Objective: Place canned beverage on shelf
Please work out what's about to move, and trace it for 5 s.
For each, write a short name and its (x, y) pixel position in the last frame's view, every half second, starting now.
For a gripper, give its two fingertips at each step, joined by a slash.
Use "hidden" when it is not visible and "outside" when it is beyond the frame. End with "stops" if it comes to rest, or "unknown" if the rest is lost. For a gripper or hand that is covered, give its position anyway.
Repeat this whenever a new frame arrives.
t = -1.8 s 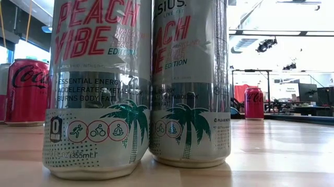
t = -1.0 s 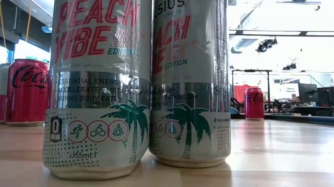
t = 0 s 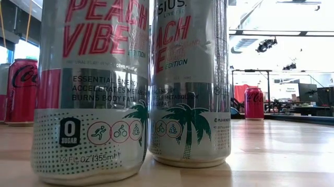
silver Celsius Peach Vibe can: (92, 82) (92, 82) (92, 82) (99, 79) (85, 65) (93, 4) (108, 18) (121, 37) (130, 48) (133, 52) (136, 57)
left gripper: outside outside outside outside outside outside outside (125, 20)/(116, 25) (133, 32)/(126, 38) (136, 38)/(129, 44) (139, 45)/(133, 50)

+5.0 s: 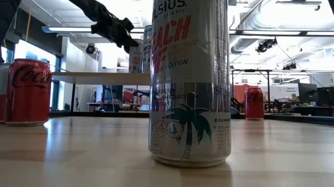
left gripper: (139, 45)/(133, 50) (140, 44)/(133, 50) (141, 45)/(134, 50) (140, 42)/(136, 48) (139, 36)/(138, 43) (138, 30)/(140, 39) (137, 27)/(141, 37) (137, 25)/(140, 35) (137, 23)/(141, 34) (136, 19)/(139, 30) (135, 18)/(138, 28)
right gripper: outside outside outside outside outside (142, 10)/(156, 12) (143, 11)/(156, 13) (143, 13)/(157, 15) (144, 15)/(157, 17) (143, 21)/(157, 23) (143, 21)/(157, 23)

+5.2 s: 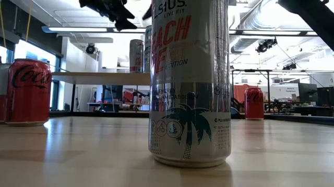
left gripper: (135, 18)/(138, 28) (134, 15)/(136, 26) (133, 20)/(134, 30) (135, 32)/(133, 39) (138, 44)/(133, 51) (143, 51)/(135, 56) (144, 47)/(135, 52) (142, 43)/(133, 49) stops
right gripper: (142, 20)/(157, 22) (144, 22)/(157, 24) (147, 11)/(159, 13) outside outside outside outside outside outside outside outside

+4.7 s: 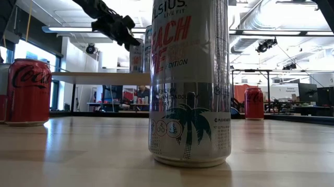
left gripper: (140, 44)/(134, 49) (142, 43)/(135, 48) (143, 42)/(136, 46) (144, 41)/(136, 44) (144, 42)/(137, 45) (143, 43)/(137, 45) (143, 39)/(138, 42) (139, 30)/(139, 34) (132, 34)/(130, 41) (135, 53)/(130, 58) (138, 60)/(131, 64)

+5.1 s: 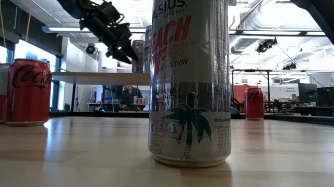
left gripper: (138, 60)/(131, 64) (137, 61)/(130, 64) (133, 59)/(126, 63) (129, 57)/(122, 61) (125, 55)/(118, 59) (125, 55)/(118, 59) (124, 50)/(117, 54) (122, 36)/(117, 41) (123, 18)/(121, 27) (124, 4)/(125, 18) (123, 4)/(124, 21)
right gripper: outside outside outside outside (170, 36)/(180, 38) (170, 40)/(180, 42) (170, 33)/(180, 35) (170, 21)/(180, 23) outside outside outside

